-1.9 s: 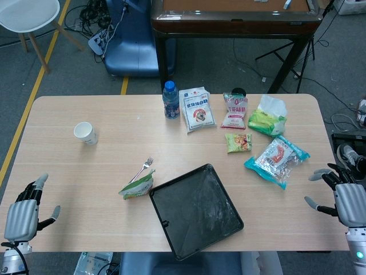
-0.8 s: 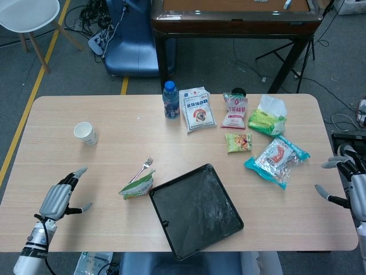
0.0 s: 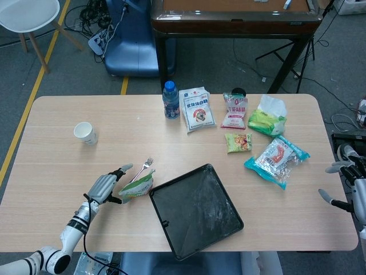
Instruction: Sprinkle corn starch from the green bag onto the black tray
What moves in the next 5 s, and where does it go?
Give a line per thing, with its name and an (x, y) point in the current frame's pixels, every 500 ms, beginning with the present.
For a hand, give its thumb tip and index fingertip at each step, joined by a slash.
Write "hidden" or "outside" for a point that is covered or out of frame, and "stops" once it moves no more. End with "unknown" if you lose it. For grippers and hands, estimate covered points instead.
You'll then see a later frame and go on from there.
green corn starch bag: (138, 186) (138, 186) (140, 183) (136, 179) (141, 182) (159, 198) (150, 198) (142, 195) (138, 198) (134, 198) (132, 198)
black tray: (196, 210) (196, 210) (196, 210) (196, 210) (196, 210) (196, 210) (186, 208) stops
left robot hand: (130, 199)/(132, 165) (138, 197)/(141, 170) (141, 194)/(143, 173) (141, 188)/(139, 172) (139, 187)/(150, 174) (156, 201)/(164, 191) (143, 195)/(142, 184) (132, 196)/(132, 184) (127, 201)/(129, 189) (123, 202)/(126, 191) (121, 202)/(124, 191)
right robot hand: (319, 190)/(326, 171) (321, 191)/(328, 172) (323, 191)/(329, 172) (321, 190)/(328, 171) (319, 191)/(325, 172) (320, 192)/(327, 174) (321, 193)/(328, 175) (322, 194)/(329, 175) (324, 195)/(331, 176) stops

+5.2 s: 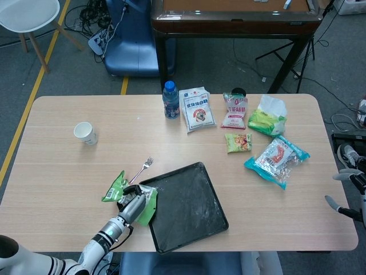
green corn starch bag: (132, 198) (137, 195) (144, 199) (138, 213) (146, 207) (143, 194) (134, 188) (129, 187) stops
left robot hand: (121, 202)/(124, 191) (124, 198)/(125, 186) (131, 197)/(128, 186) (126, 211)/(125, 200) (136, 206)/(133, 193) (139, 197)/(138, 183) (131, 193)/(135, 179) (126, 196)/(131, 180) (125, 197)/(129, 180) (126, 199)/(131, 181) (125, 201)/(131, 175)

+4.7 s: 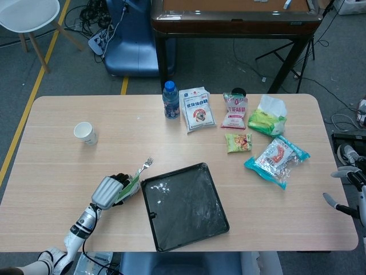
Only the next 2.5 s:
left robot hand: (126, 200)/(131, 179) (124, 202)/(132, 172) (121, 204)/(128, 177) (113, 207)/(121, 180) (81, 204)/(83, 175) (41, 207)/(33, 178)
right robot hand: (324, 194)/(331, 175) (323, 194)/(331, 175) (322, 193)/(329, 175) (321, 193)/(328, 174) (319, 194)/(325, 176) (307, 200)/(311, 181)

